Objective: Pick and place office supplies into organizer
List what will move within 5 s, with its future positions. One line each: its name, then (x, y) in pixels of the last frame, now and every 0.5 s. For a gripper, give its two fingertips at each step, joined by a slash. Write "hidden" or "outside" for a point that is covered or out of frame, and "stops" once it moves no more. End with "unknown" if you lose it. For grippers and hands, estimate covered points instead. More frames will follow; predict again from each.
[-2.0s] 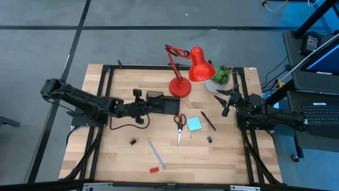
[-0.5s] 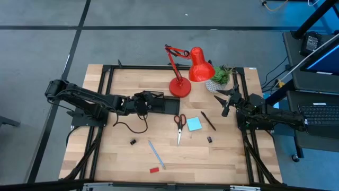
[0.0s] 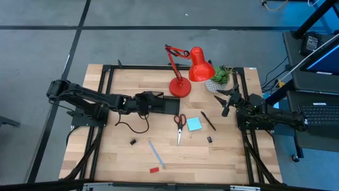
robot's left gripper: (150, 93)/(149, 93) (152, 93)/(151, 93) (154, 93)/(152, 94) (154, 91)/(151, 93) (152, 90)/(150, 92) (148, 96)/(150, 101) (136, 121)/(138, 124) (132, 133)/(134, 136) (131, 138)/(134, 141) (132, 139)/(133, 141) (132, 143)/(132, 143)

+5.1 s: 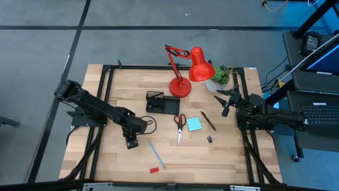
robot's left gripper: (133, 142)/(133, 142) (148, 131)/(148, 131) (156, 111)/(156, 111) (153, 108)/(153, 108) (152, 109)/(152, 109) (151, 108)/(151, 108) (151, 108)/(151, 108) (151, 107)/(151, 109) (153, 106)/(154, 108) (160, 113)/(159, 116) (160, 132)/(158, 136)

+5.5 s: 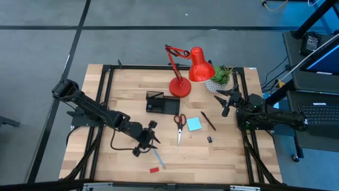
light blue pen: (157, 154) (157, 154) (157, 154) (157, 154) (157, 153) (159, 152) (162, 143) (163, 136) (162, 137) (161, 138) (160, 140)
robot's left gripper: (160, 143)/(158, 148) (157, 148)/(154, 152) (157, 149)/(154, 153) (157, 149)/(154, 152) (155, 151)/(154, 152) (155, 149)/(155, 149) (158, 140)/(158, 140) (159, 137)/(159, 137) (158, 139)/(158, 139) (156, 141)/(156, 141) (155, 142)/(155, 142)
robot's right gripper: (214, 96)/(216, 91) (214, 96)/(216, 91) (214, 96)/(216, 91) (214, 96)/(216, 91) (214, 96)/(216, 91) (214, 96)/(216, 91) (214, 95)/(216, 91) (212, 100)/(214, 95) (208, 105)/(208, 99) (194, 110)/(195, 104) (175, 123)/(175, 117)

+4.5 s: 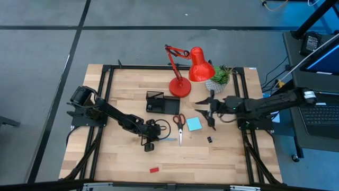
light blue pen: (161, 138) (160, 140) (159, 142) (159, 143) (158, 145) (157, 145) (157, 145) (157, 145) (156, 144) (154, 142) (152, 141)
robot's left gripper: (156, 141)/(156, 141) (155, 142)/(155, 142) (155, 142)/(155, 142) (154, 142)/(154, 143) (152, 145)/(152, 145) (152, 145)/(152, 146) (152, 145)/(152, 146) (153, 145)/(153, 145) (152, 143)/(152, 143) (146, 138)/(146, 138) (147, 138)/(147, 139)
robot's right gripper: (194, 110)/(195, 104) (175, 123)/(175, 117) (172, 135)/(172, 129) (164, 143)/(164, 137) (167, 146)/(167, 140) (166, 148)/(166, 142) (166, 148)/(166, 142) stops

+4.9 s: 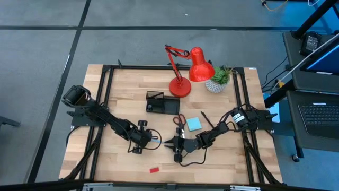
light blue pen: (152, 141) (152, 140) (152, 140) (152, 140) (152, 140) (153, 140) (153, 140) (153, 140) (153, 139) (155, 132) (160, 117)
robot's left gripper: (146, 138)/(146, 139) (147, 139)/(147, 140) (148, 139)/(147, 140) (148, 138)/(148, 140) (148, 138)/(148, 140) (150, 138)/(149, 140) (151, 137)/(150, 140) (152, 135)/(151, 139) (145, 130)/(144, 134) (139, 125)/(139, 128) (138, 123)/(138, 127)
robot's right gripper: (166, 148)/(166, 145) (165, 147)/(165, 143) (165, 145)/(165, 142) (164, 143)/(164, 140) (164, 143)/(164, 140) (164, 143)/(164, 140) (164, 142)/(164, 141) (164, 142)/(164, 141) (164, 141)/(164, 141) (164, 136)/(164, 136) (169, 118)/(169, 117)

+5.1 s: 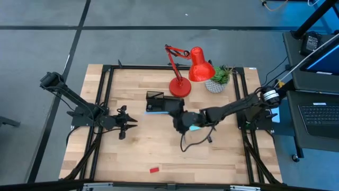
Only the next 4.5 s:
light blue pen: (161, 112) (162, 100) (165, 95) (163, 96) (160, 96) stops
robot's left gripper: (138, 122)/(138, 125) (138, 117)/(138, 121) (138, 116)/(139, 119) stops
robot's right gripper: (169, 113)/(169, 113) (170, 100)/(170, 99) (174, 95)/(174, 95) (173, 96)/(173, 95) (169, 95)/(169, 94) (169, 94)/(168, 94) (168, 94)/(167, 94) (167, 94)/(166, 93) (167, 94)/(165, 92) (171, 97)/(171, 92)

